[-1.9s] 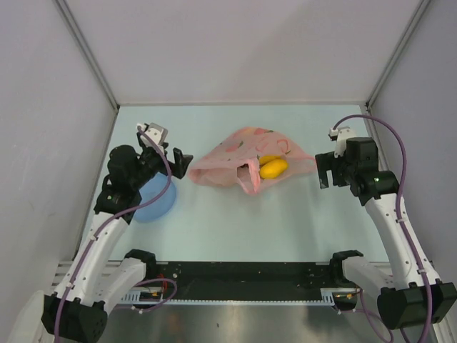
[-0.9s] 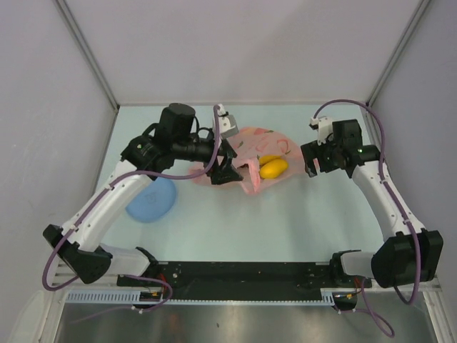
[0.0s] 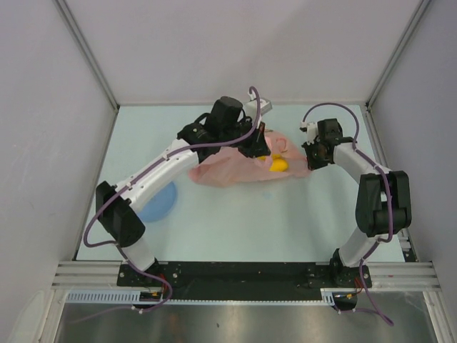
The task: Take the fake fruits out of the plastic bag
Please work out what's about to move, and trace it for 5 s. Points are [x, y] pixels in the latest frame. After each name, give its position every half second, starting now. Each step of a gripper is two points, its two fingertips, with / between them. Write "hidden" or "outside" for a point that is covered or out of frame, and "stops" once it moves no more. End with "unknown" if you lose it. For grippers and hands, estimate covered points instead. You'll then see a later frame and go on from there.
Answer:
pink plastic bag: [250, 159] [244, 111] [271, 130] stops
blue plate: [150, 197] [150, 197] [150, 197] [150, 197] [150, 197] [160, 196] [203, 202] [252, 222] [266, 229] stops
yellow pear: [267, 159] hidden [283, 121] [287, 121] [287, 121] [287, 121] [287, 121] [287, 121] [287, 121] [287, 121] hidden
long yellow mango: [276, 165] hidden [268, 119] stops
robot's left gripper: [269, 152]/[269, 152] [237, 61]/[237, 61] [240, 124]/[241, 124] [151, 137]/[171, 144] [115, 190]/[135, 188] [129, 200]/[137, 199] [181, 193]/[184, 195] [246, 206]/[250, 210] [209, 164]/[221, 173] [243, 115]/[254, 119] [265, 115]/[265, 115]
robot's right gripper: [309, 167]/[309, 167] [309, 63]/[309, 63] [325, 132]/[325, 132] [315, 151]/[340, 148] [312, 145]/[336, 142] [308, 147]/[331, 143] [309, 149]/[333, 144] [317, 147]/[341, 143] [308, 136]/[333, 128] [295, 125]/[320, 118] [283, 133]/[299, 128]

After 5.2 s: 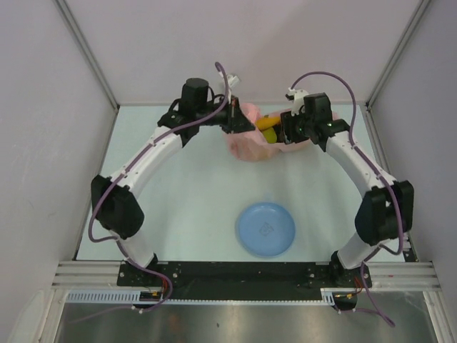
pink plastic bag: [271, 133] [270, 142] [268, 141] [265, 139] [265, 137] [267, 134] [272, 133] [273, 134] [271, 136] [270, 139] [268, 141]
green pear: [268, 135] [263, 141] [264, 140] [265, 139] [266, 136] [267, 155] [264, 215] [253, 215] [251, 218] [249, 220] [250, 227]
long yellow mango: [267, 123] hidden hidden [256, 128] [256, 128] hidden [263, 126] [262, 126] [262, 127] stops
dark grape bunch: [281, 133] [276, 144] hidden hidden hidden hidden [278, 138] [278, 138] [277, 140] [276, 142] [274, 144]
orange-yellow fruit: hidden hidden hidden [292, 150] [292, 150] hidden hidden hidden hidden hidden [281, 155]
robot's left gripper: [255, 127]/[255, 127] [230, 155]/[230, 155] [234, 152]/[234, 152] [234, 152]/[234, 152] [235, 149]/[235, 149] [234, 135]/[234, 135] [229, 135]/[229, 135] [224, 144]/[224, 144] [223, 145]/[223, 145] [221, 147]/[221, 147] [218, 148]/[218, 148]
robot's right gripper: [281, 138]/[291, 135] [281, 164]/[285, 162] [258, 145]/[271, 143] [256, 141]/[274, 141] [266, 143]/[280, 141] [259, 158]/[271, 145] [265, 222]/[271, 205] [250, 225]/[256, 208] [248, 233]/[253, 217] [238, 233]/[245, 208] [238, 228]/[249, 206]

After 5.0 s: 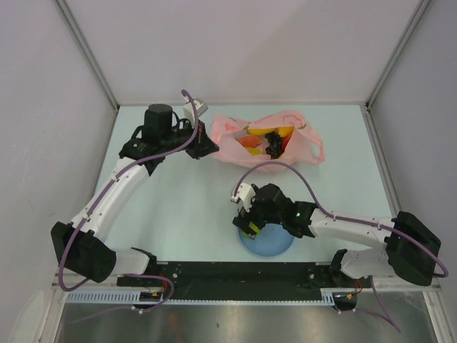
green pear: [250, 227] [250, 227] [249, 226] [249, 222] [253, 222] [256, 225] [263, 229] stops
robot's left gripper: [218, 148]/[218, 148] [216, 152]/[216, 152] [215, 151]/[215, 151] [215, 151]/[215, 151] [215, 152]/[215, 152] [216, 152]/[216, 152] [216, 152]/[216, 152] [216, 153]/[216, 153] [213, 161]/[213, 161] [224, 153]/[224, 153] [234, 147]/[234, 147]
robot's right gripper: [238, 228]/[249, 206] [232, 209]/[240, 198] [236, 206]/[237, 205] [237, 201]/[237, 201] [245, 203]/[245, 203] [249, 206]/[249, 206] [243, 220]/[251, 206] [266, 148]/[268, 146] [267, 171]/[267, 171] [267, 140]/[275, 133] [265, 129]/[273, 121]

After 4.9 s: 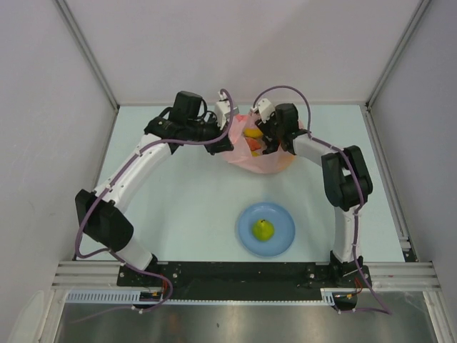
pink plastic bag: [262, 143] [263, 136] [267, 139] [271, 142] [275, 143] stops
green pear: [263, 229] [263, 229] [263, 229] [263, 229] [263, 230] [262, 231] [261, 232] [258, 238] stops
yellow pear: hidden hidden hidden hidden [284, 152] [276, 180] [268, 208] [256, 218] stops
long yellow mango: [255, 132] [256, 129] [261, 130] [265, 132] stops
dark grape bunch: [270, 146] [269, 137] [271, 138] [274, 140] [275, 142] stops
robot's left gripper: [233, 148]/[233, 148] [235, 143]/[235, 143] [240, 141]/[240, 141] [250, 147]/[250, 147] [247, 155]/[247, 155] [246, 151]/[246, 151] [244, 153]/[244, 153] [241, 157]/[241, 157] stops
robot's right gripper: [266, 129]/[273, 122] [275, 122]/[287, 112] [283, 126]/[285, 124] [279, 137]/[281, 136] [281, 116]/[283, 114] [266, 177]/[268, 175] [260, 203]/[261, 201] [245, 211]/[246, 208] [241, 223]/[246, 202] [251, 178]/[262, 160] [276, 141]/[276, 141]

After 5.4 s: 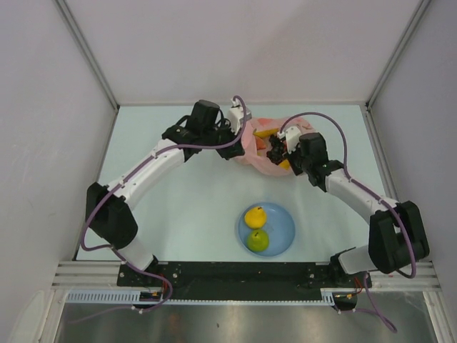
pink plastic bag: [276, 145] [279, 145] [283, 146] [282, 143] [282, 141] [283, 148] [281, 152] [280, 156] stops
red-orange mango: hidden hidden [291, 151] hidden [290, 142] [286, 153] [276, 159] [272, 165] [272, 166] [273, 168] [276, 170]
dark grape bunch: [276, 146] [276, 146] [276, 145] [275, 141] [276, 144] [279, 152] [283, 157] hidden hidden hidden hidden
orange-yellow fruit: [285, 164] hidden hidden [293, 158] [288, 153] [285, 169] [283, 177] [283, 179] [283, 178] [288, 182] hidden
robot's left gripper: [245, 153]/[245, 153] [247, 163]/[247, 163] [247, 162]/[247, 162] [247, 162]/[247, 162] [248, 161]/[248, 161] [249, 159]/[249, 159] [247, 165]/[247, 165] stops
robot's right gripper: [293, 162]/[293, 162] [288, 142]/[294, 140] [289, 147]/[302, 145] [287, 140]/[301, 141] [280, 136]/[291, 134] [279, 154]/[289, 150] [276, 157]/[287, 148] [285, 185]/[291, 177] [288, 174]/[293, 163] [286, 175]/[289, 159] [288, 175]/[291, 157]

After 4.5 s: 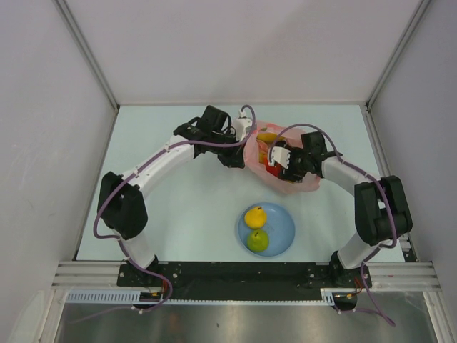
pink plastic bag: [281, 157] [281, 157] [276, 153] [272, 144] stops
long yellow mango: [271, 138] [271, 139] hidden hidden hidden [266, 113] [282, 195] [277, 209] stops
robot's left gripper: [244, 167]/[244, 167] [246, 164]/[246, 164] [246, 154]/[246, 154] [240, 147]/[240, 147] [244, 147]/[244, 147] [248, 136]/[248, 136] [248, 134]/[248, 134] [244, 139]/[244, 139] [243, 142]/[243, 142] stops
robot's right gripper: [287, 176]/[289, 159] [286, 172]/[289, 155] [263, 146]/[266, 132] [265, 131]/[266, 115] [272, 139]/[273, 128] [261, 120]/[268, 108] [275, 202]/[280, 192] [270, 214]/[274, 207] [264, 215]/[268, 207] [272, 196]/[280, 182] [265, 145]/[271, 139]

